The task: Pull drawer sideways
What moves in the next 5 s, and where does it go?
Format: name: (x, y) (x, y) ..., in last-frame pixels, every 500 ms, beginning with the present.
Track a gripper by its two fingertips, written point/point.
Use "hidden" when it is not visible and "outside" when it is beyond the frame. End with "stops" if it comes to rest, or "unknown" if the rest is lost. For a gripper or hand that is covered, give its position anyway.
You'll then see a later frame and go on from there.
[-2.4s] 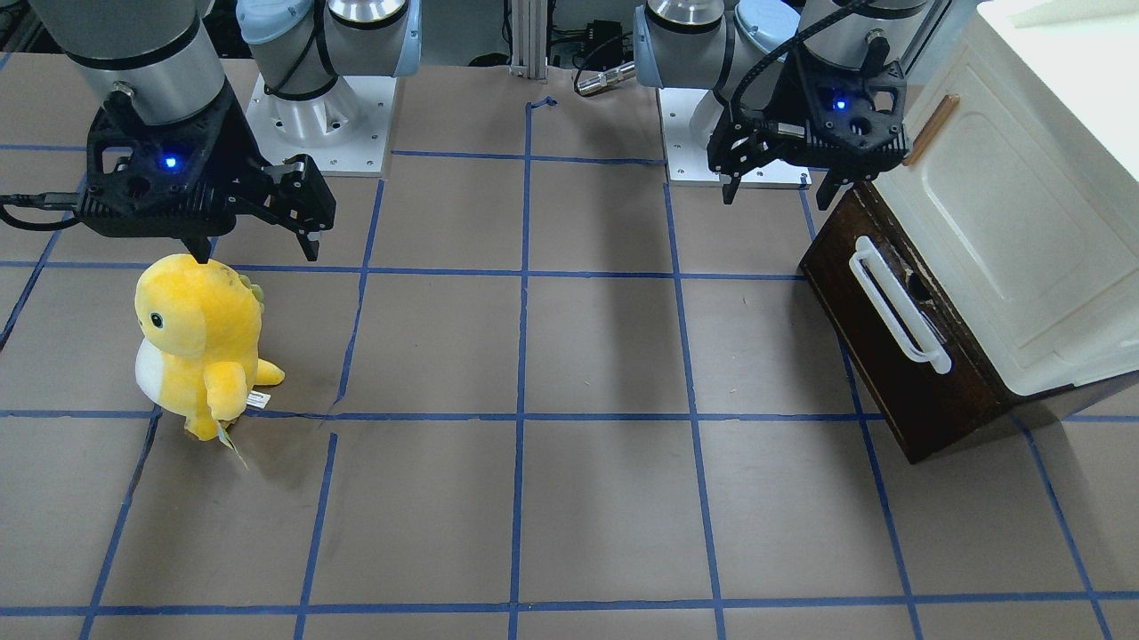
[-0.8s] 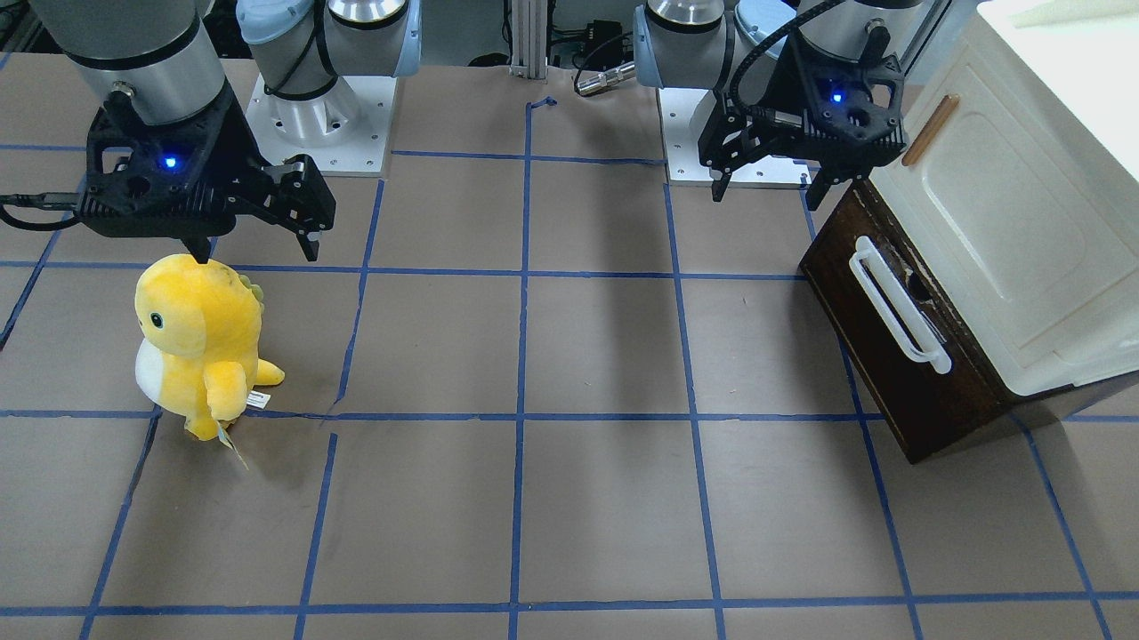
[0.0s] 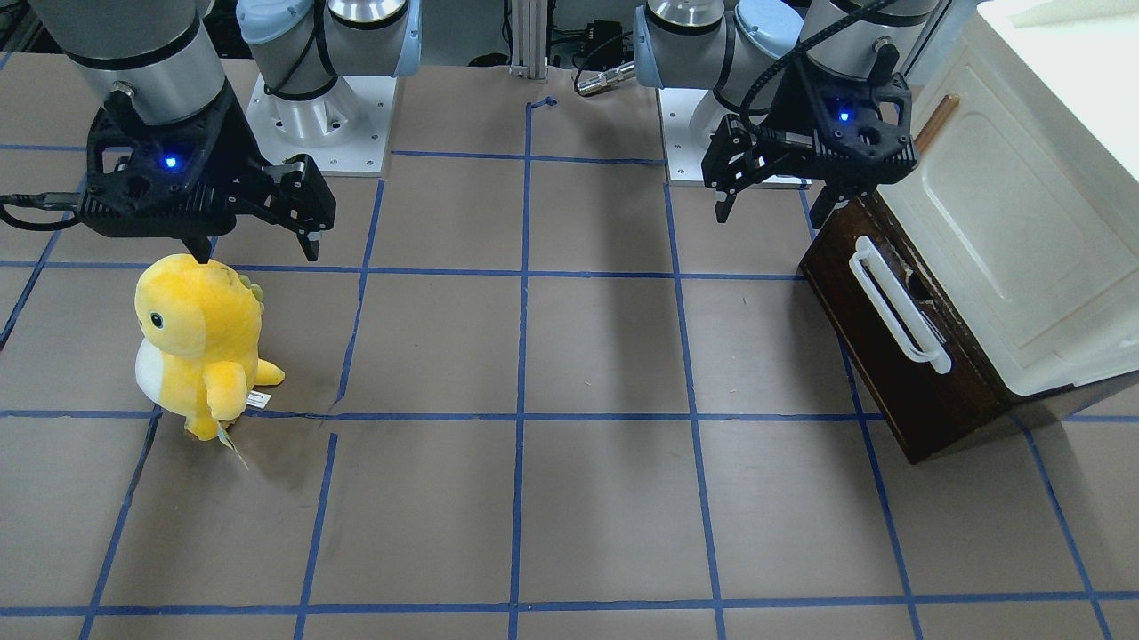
robot's left gripper: (808, 223)/(723, 219) (809, 255)/(731, 268) (812, 295)/(741, 320) (821, 301)/(758, 337) (825, 302)/(766, 339) (869, 307)/(805, 340) (895, 313)/(836, 342) (901, 316)/(850, 339) (910, 317)/(861, 342) stops

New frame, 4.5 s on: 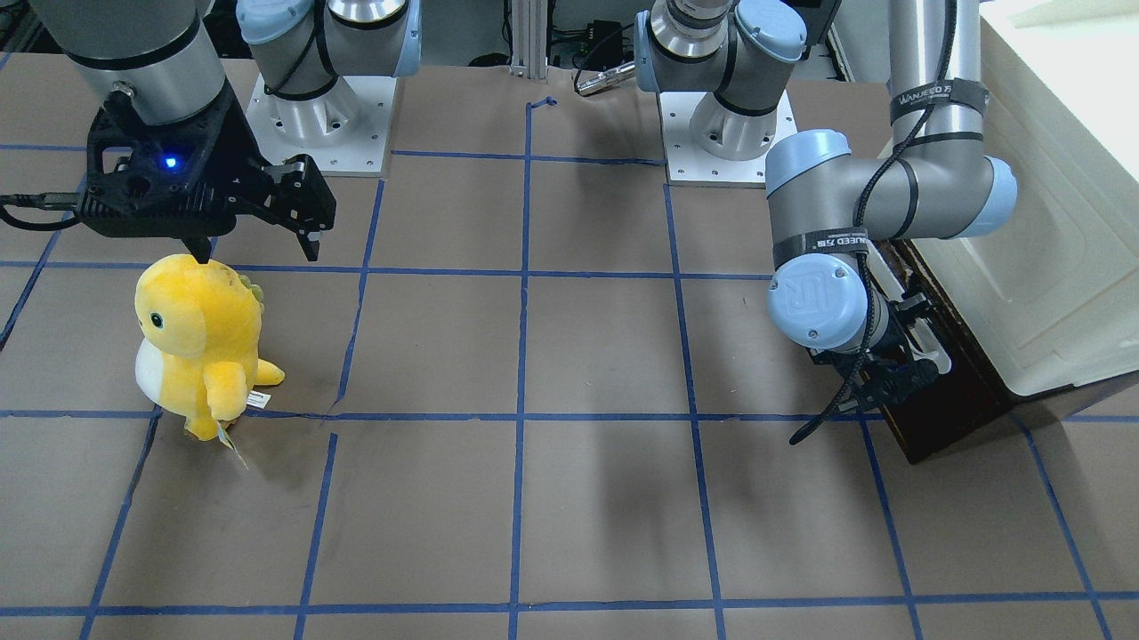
robot's left gripper: (908, 317)/(860, 343) (905, 316)/(861, 338) (906, 313)/(862, 336) (906, 315)/(864, 336) (902, 316)/(866, 334) (901, 314)/(869, 330) (900, 311)/(872, 325) (898, 310)/(876, 322) stops

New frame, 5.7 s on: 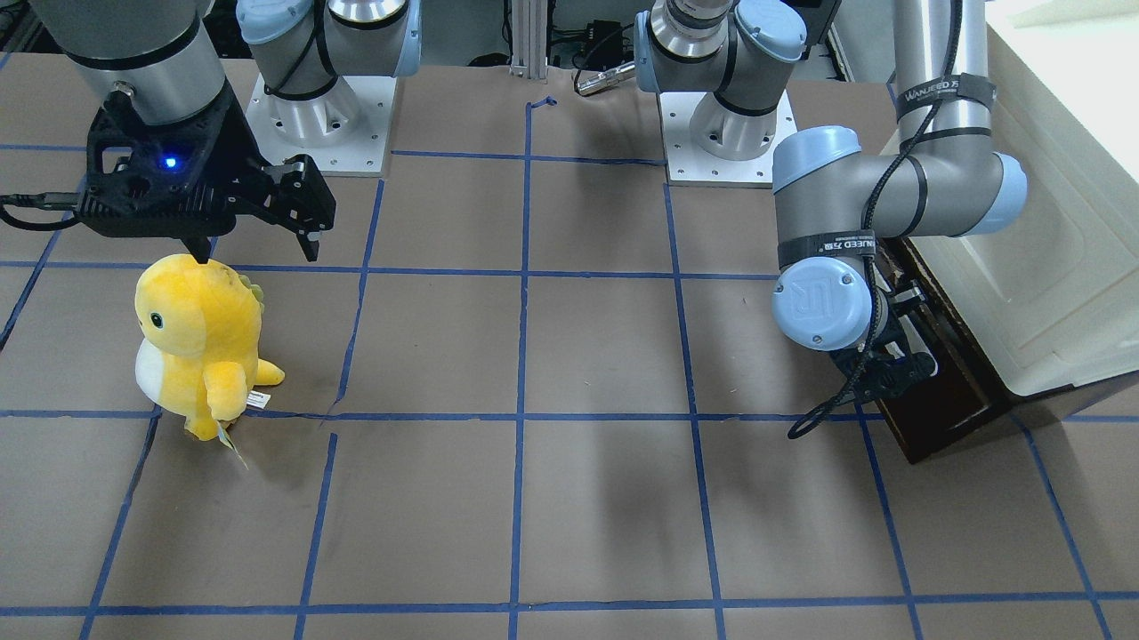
dark wooden drawer with white handle: (915, 322) (911, 323) (907, 323) (902, 325) (897, 326) (891, 327) (881, 328) (875, 329) stops
robot's left gripper: (884, 314)/(873, 319) (874, 315)/(864, 321) (864, 317)/(854, 322) (853, 321)/(843, 326) (841, 326)/(831, 331) (832, 331)/(821, 336) (814, 338)/(804, 343) (804, 343)/(793, 348) (796, 345)/(784, 351) (809, 339)/(771, 358) (800, 335)/(724, 358)

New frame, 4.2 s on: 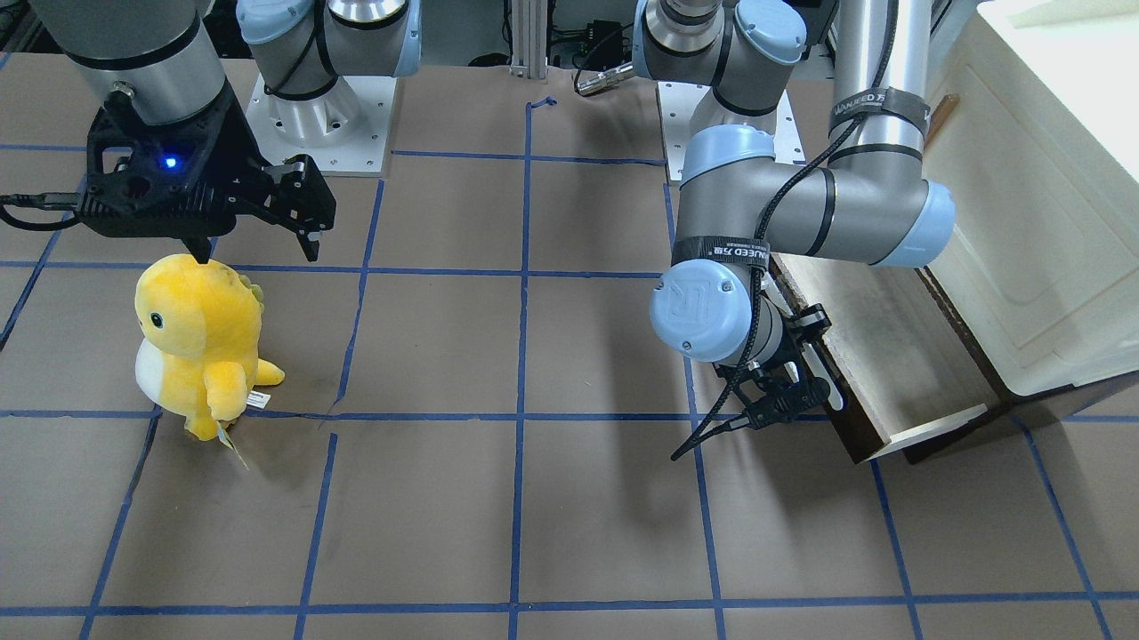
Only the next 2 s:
robot's left gripper: (799, 343)/(781, 352) (816, 337)/(754, 363) (791, 325)/(712, 347) (753, 295)/(668, 300) (794, 264)/(707, 261)

